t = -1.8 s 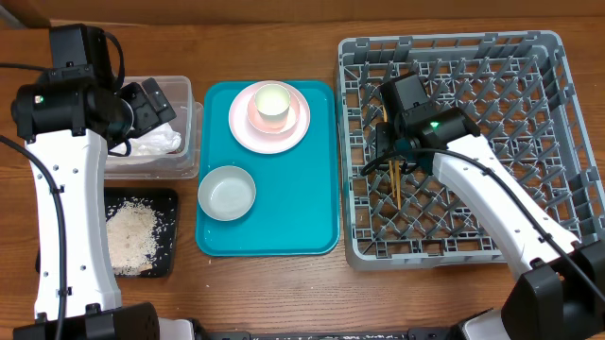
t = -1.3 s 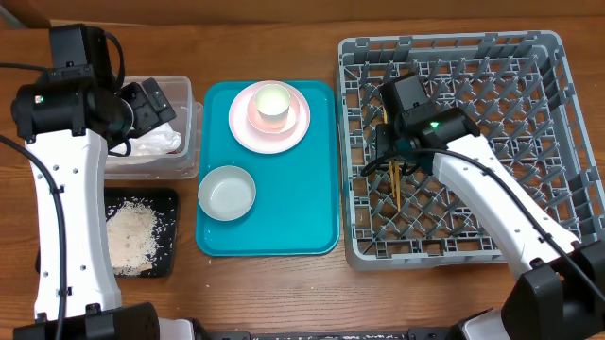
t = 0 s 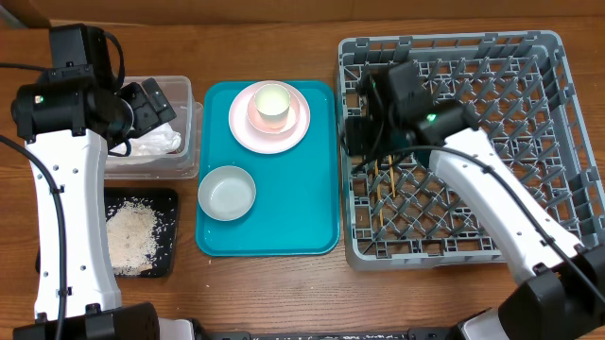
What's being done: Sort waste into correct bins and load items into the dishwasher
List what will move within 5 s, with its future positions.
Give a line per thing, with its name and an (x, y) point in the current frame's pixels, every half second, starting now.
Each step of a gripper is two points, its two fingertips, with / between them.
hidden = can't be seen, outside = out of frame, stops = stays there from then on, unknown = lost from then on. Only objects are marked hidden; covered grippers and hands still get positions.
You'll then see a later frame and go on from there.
white cup: (272, 103) hidden hidden hidden hidden hidden hidden (343, 28) (368, 72) (367, 83) (376, 87)
robot's right gripper: (340, 135)/(360, 133) (279, 53)/(302, 42) (244, 115)/(260, 101) (260, 116)/(271, 108) (266, 118)/(271, 113) (269, 118)/(270, 116) (274, 95)/(274, 95) (368, 30)/(368, 30) (379, 65)/(379, 65) (377, 78)/(377, 78) (393, 79)/(394, 80)

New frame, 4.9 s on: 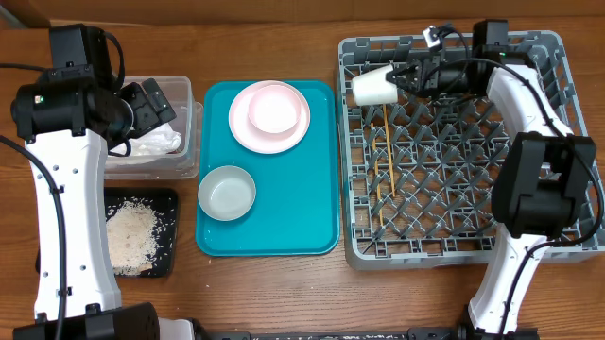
white cup: (374, 87) (384, 86) (391, 90) (391, 90) (391, 92) (391, 90) (390, 90) (392, 88) (394, 86) stops
robot's right gripper: (388, 78)/(389, 79) (411, 78)/(413, 81) (434, 85)/(439, 91) (386, 68)/(386, 68) (395, 83)/(395, 83) (397, 82)/(397, 82) (387, 82)/(387, 82) (399, 82)/(399, 82) (366, 66)/(370, 65) (278, 91)/(289, 86) (249, 132)/(265, 119)

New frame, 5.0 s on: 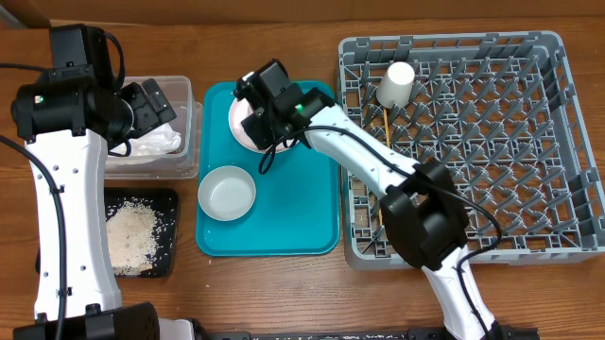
small pink bowl: (273, 110) (273, 110) (274, 109) (302, 102) (358, 91) (388, 99) (394, 117) (399, 118) (402, 119) (410, 122) (415, 125)
robot's right gripper: (249, 132)/(265, 119) (259, 137)/(269, 128) (269, 131)/(269, 131) (274, 109)/(274, 109) (364, 75)/(364, 75) (377, 83)/(377, 83) (407, 103)/(408, 104) (449, 100)/(450, 107) (430, 84)/(430, 84) (377, 119)/(377, 119) (419, 116)/(419, 116)

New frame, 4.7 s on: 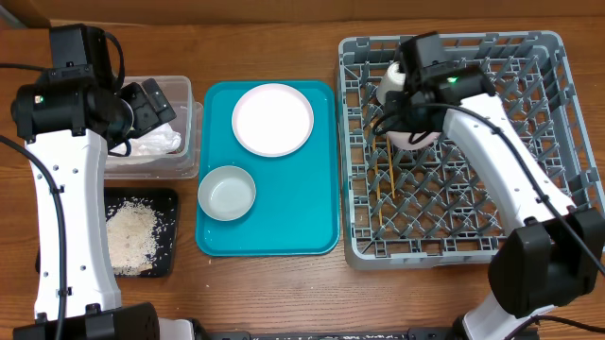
grey bowl: (227, 193) (227, 193) (227, 193) (227, 193) (227, 193) (227, 193) (227, 193) (252, 196) (292, 178) (335, 154) (373, 139)
robot's right gripper: (400, 119)/(400, 119) (416, 116)/(416, 116) (421, 120)/(421, 120) (377, 88)/(380, 89) (270, 161)/(277, 157) (215, 225)/(224, 211) (220, 224)/(228, 210) (240, 223)/(241, 220) (243, 222)/(243, 222) (258, 166)/(258, 165) (364, 125)/(364, 125)

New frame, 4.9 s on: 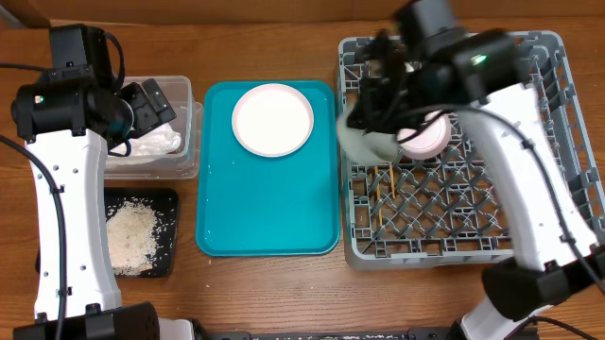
grey bowl: (370, 134) (385, 158) (398, 171) (410, 175) (410, 171) stops
pink plate: (272, 120) (272, 120) (272, 120) (272, 120) (272, 120) (272, 120) (272, 120) (272, 120) (272, 121) (285, 127) (268, 68)
robot's right gripper: (351, 125)/(351, 125) (389, 136)/(389, 136) (415, 158)/(415, 158) (460, 166)/(461, 173) (463, 143)/(466, 150) (328, 138)/(341, 134) (248, 143)/(271, 127) (245, 158)/(262, 140) (253, 160)/(261, 151) (257, 154)/(257, 154) (252, 95)/(252, 95)

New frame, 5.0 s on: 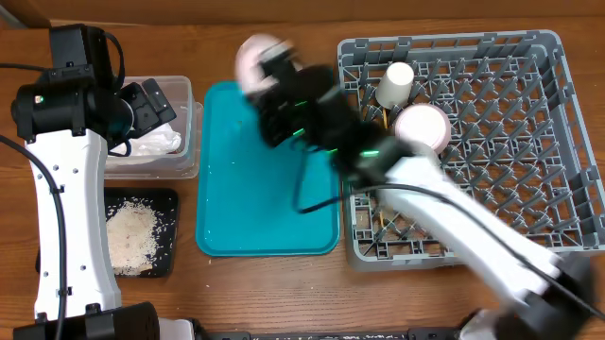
pink plate: (268, 68) (338, 75) (362, 90) (364, 99) (376, 100) (385, 100) stops
robot's right gripper: (252, 95)/(252, 95) (364, 51)/(364, 51) (354, 64)/(354, 65) (362, 77)/(366, 81) (376, 78)/(389, 84) (406, 61)/(445, 70) (430, 82)/(479, 92) (432, 82)/(481, 92) (442, 76)/(494, 86) (519, 136)/(592, 134) (490, 192)/(551, 185)

